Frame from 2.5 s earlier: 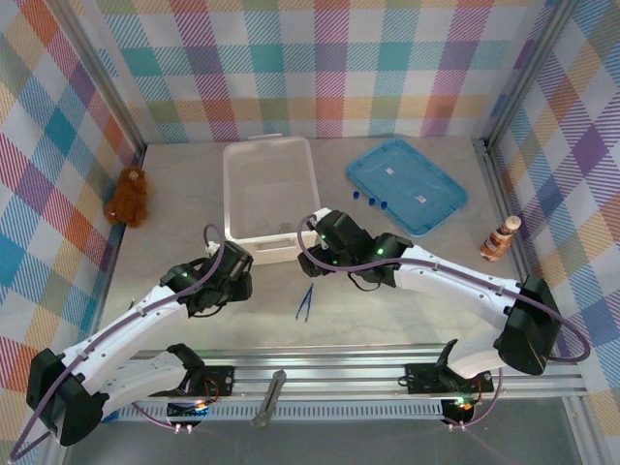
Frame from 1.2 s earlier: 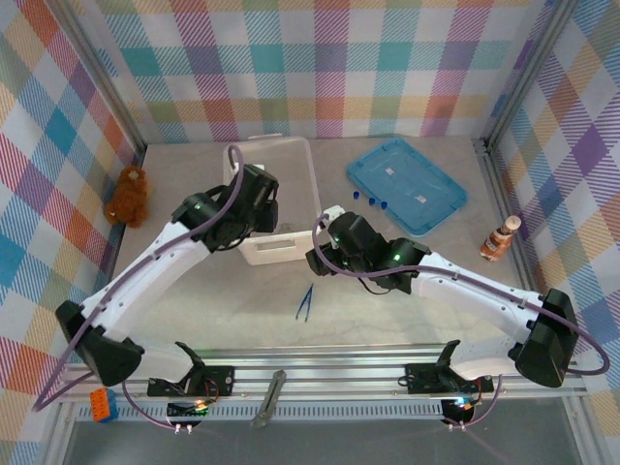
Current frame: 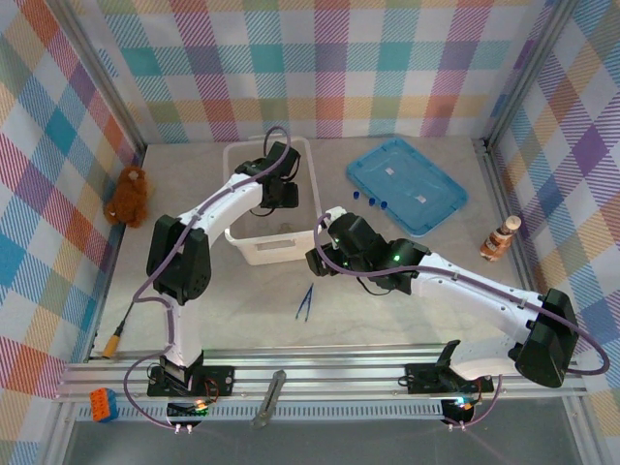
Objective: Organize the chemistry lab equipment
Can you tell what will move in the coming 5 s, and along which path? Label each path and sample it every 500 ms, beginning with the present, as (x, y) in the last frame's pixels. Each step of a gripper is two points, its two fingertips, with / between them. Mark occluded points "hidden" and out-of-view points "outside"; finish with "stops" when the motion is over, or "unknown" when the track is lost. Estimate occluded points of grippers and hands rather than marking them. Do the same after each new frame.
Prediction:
robot's left gripper: (273, 199)/(289, 199) (272, 200)/(287, 200) (275, 199)/(290, 200) (275, 205)/(289, 205) (275, 209)/(291, 209) (274, 208)/(293, 209) (267, 181)/(289, 180) (241, 182)/(264, 181) (212, 212)/(236, 209) (204, 218)/(228, 213) (201, 215)/(224, 210)
robot's right gripper: (312, 255)/(336, 244) (311, 256)/(335, 245) (311, 256)/(335, 246) (311, 257)/(335, 246) (311, 257)/(334, 246) (310, 256)/(334, 246) (310, 257)/(334, 246) (303, 279)/(327, 269) (296, 300)/(321, 293) (295, 305)/(315, 300) (299, 306)/(312, 303)

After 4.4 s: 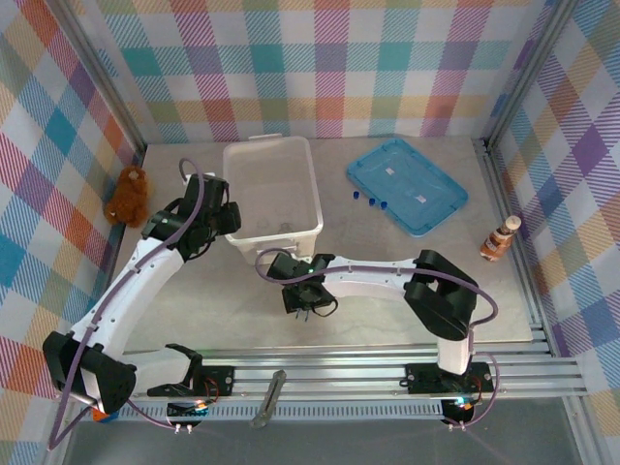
robot's left gripper: (206, 218)/(229, 213) (200, 216)/(223, 210) (202, 215)/(225, 209) (206, 216)/(228, 210) (211, 218)/(234, 213) (216, 223)/(239, 220) (217, 223)/(240, 220) (211, 224)/(233, 220) (214, 226)/(236, 222) (224, 230)/(244, 225) (225, 229)/(245, 224)
robot's right gripper: (293, 303)/(314, 298) (298, 306)/(312, 303) (303, 306)/(315, 303) (304, 306)/(313, 304) (305, 305)/(313, 303) (303, 300)/(312, 297) (283, 256)/(292, 252) (260, 202)/(270, 199) (255, 186)/(264, 183) (250, 185)/(259, 183) (259, 183)/(268, 182)

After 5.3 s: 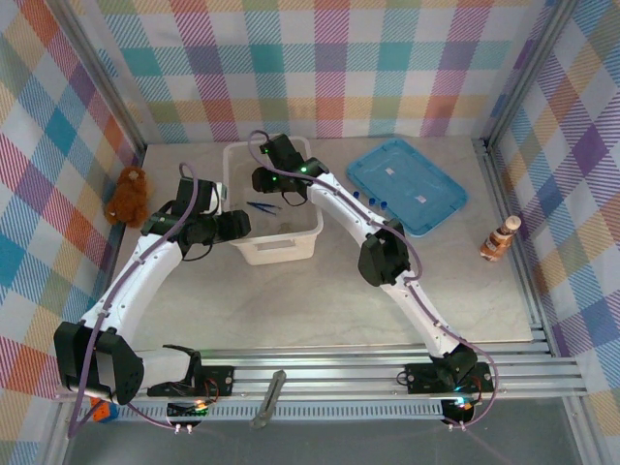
translucent white plastic bin: (272, 200) (272, 200) (272, 200) (271, 200) (268, 201) (263, 203) (259, 205) (255, 208) stops
blue tweezers: (263, 207) (263, 207) (263, 207) (262, 208) (258, 211) (253, 215) (249, 218) hidden hidden hidden (245, 235)
small clear glass beaker: (285, 230) (285, 230) (285, 230) (285, 230) (284, 230) (284, 232) (283, 232) (286, 230) (288, 225) (289, 220) (288, 216)
robot's left gripper: (225, 229)/(245, 225) (224, 229)/(244, 224) (224, 233)/(244, 228) (226, 241)/(245, 234) (228, 242)/(247, 235) (233, 247)/(252, 240) (245, 251)/(264, 244) (259, 255)/(278, 247) (269, 254)/(288, 246) (284, 250)/(303, 241) (286, 254)/(308, 246)
robot's right gripper: (257, 182)/(266, 181) (255, 182)/(274, 179) (286, 171)/(310, 169) (285, 240)/(307, 237) (280, 253)/(303, 251) (293, 240)/(316, 239) (299, 224)/(321, 226) (301, 208)/(323, 211) (299, 196)/(320, 200) (299, 183)/(321, 187) (293, 178)/(314, 182)

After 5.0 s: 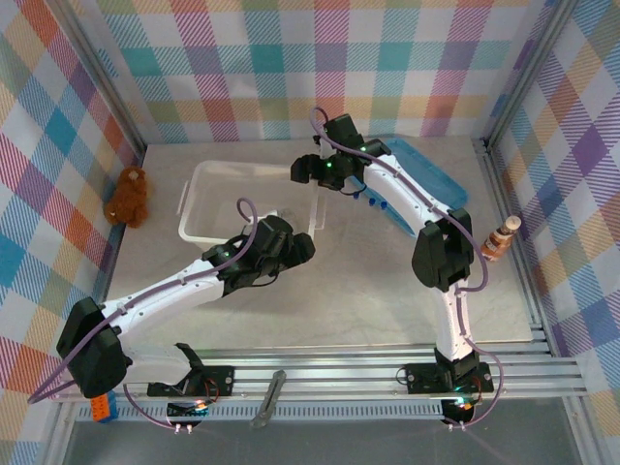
robot's left gripper: (286, 254)/(308, 246) (284, 252)/(308, 245) (282, 249)/(305, 243) (291, 253)/(314, 247) (304, 246)/(327, 242) (299, 242)/(322, 242) (268, 231)/(295, 235) (227, 226)/(254, 223) (218, 229)/(245, 224) (218, 233)/(244, 227) (218, 235)/(245, 229)
robot's right gripper: (293, 178)/(314, 183) (291, 174)/(312, 178) (293, 179)/(313, 183) (304, 180)/(326, 183) (326, 160)/(353, 162) (388, 191)/(411, 205) (419, 200)/(435, 221) (429, 208)/(442, 230) (430, 212)/(442, 234) (427, 203)/(437, 224) (426, 191)/(434, 211)

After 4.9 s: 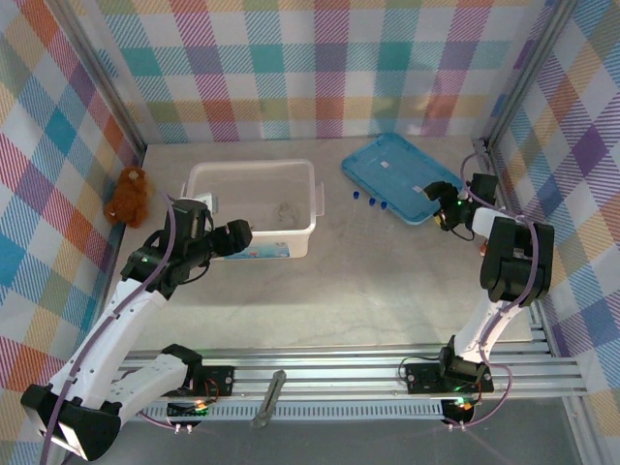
blue plastic lid: (402, 178) (401, 175) (399, 171) (397, 167) (399, 155) (408, 130) (375, 116) (304, 131) (251, 144) (236, 154) (249, 148)
robot's left gripper: (218, 235)/(244, 229) (219, 236)/(246, 230) (219, 236)/(246, 230) (219, 236)/(245, 229) (219, 236)/(245, 230) (214, 233)/(241, 226) (199, 221)/(228, 214) (185, 222)/(217, 211) (176, 220)/(206, 204) (166, 220)/(193, 199) (175, 198)/(187, 172)
robot's right gripper: (426, 192)/(435, 212) (424, 186)/(429, 205) (426, 184)/(428, 193) (427, 185)/(427, 189) (431, 180)/(431, 183) (444, 162)/(444, 164) (416, 152)/(418, 153) (357, 164)/(360, 163) (309, 164)/(312, 162) (281, 172)/(283, 170) (287, 175)/(289, 174)

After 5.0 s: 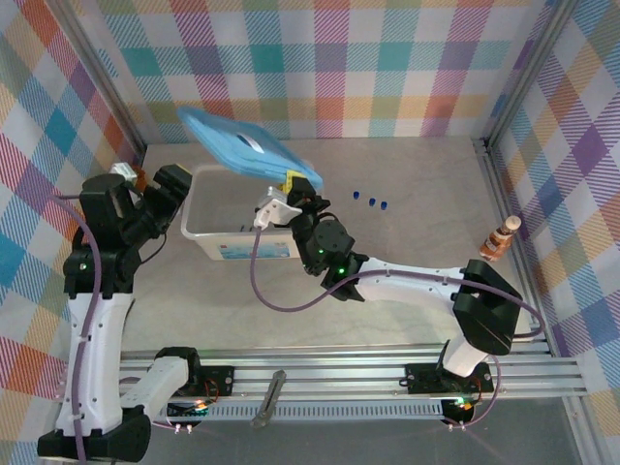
blue plastic lid: (249, 148) (252, 161) (249, 168) (248, 169) (248, 165) (248, 163) (241, 156) (238, 152) (233, 153) (222, 156) (218, 158)
robot's left gripper: (173, 200)/(186, 174) (193, 176)/(191, 149) (204, 174)/(201, 147) (209, 165)/(208, 153) (209, 155)/(208, 150) (210, 156)/(209, 151) (202, 150)/(200, 145) (198, 146)/(196, 142) (194, 151)/(192, 147) (186, 157)/(184, 153) (187, 163)/(186, 159)
robot's right gripper: (287, 174)/(289, 173) (288, 184)/(290, 182) (281, 190)/(283, 189) (278, 194)/(279, 193) (277, 193)/(278, 192) (273, 196)/(280, 188) (267, 207)/(281, 193) (290, 218)/(316, 199) (305, 220)/(334, 208) (298, 211)/(313, 217) (276, 207)/(284, 219)

